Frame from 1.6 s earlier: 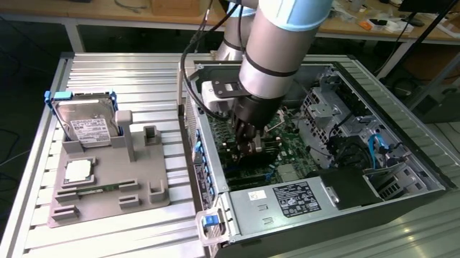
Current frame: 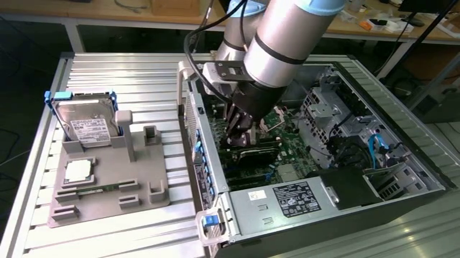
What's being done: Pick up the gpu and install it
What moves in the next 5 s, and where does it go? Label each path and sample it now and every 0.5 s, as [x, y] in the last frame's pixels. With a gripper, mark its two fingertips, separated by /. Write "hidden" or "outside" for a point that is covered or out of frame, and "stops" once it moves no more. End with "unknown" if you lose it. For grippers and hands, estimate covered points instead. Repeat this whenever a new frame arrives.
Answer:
gripper: [228, 144]/[228, 144] [223, 144]/[223, 144] [223, 144]/[224, 144] [223, 143]/[223, 143] [223, 143]/[223, 143] [219, 144]/[220, 144] [218, 144]/[218, 144] [216, 146]/[216, 146] [216, 146]/[216, 147] [216, 145]/[217, 145] [221, 143]/[221, 143]

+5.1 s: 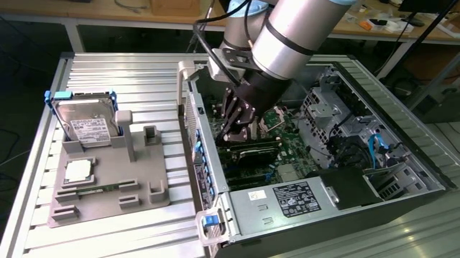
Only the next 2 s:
gripper: [223, 142]/[223, 143] [231, 141]/[231, 142] stops

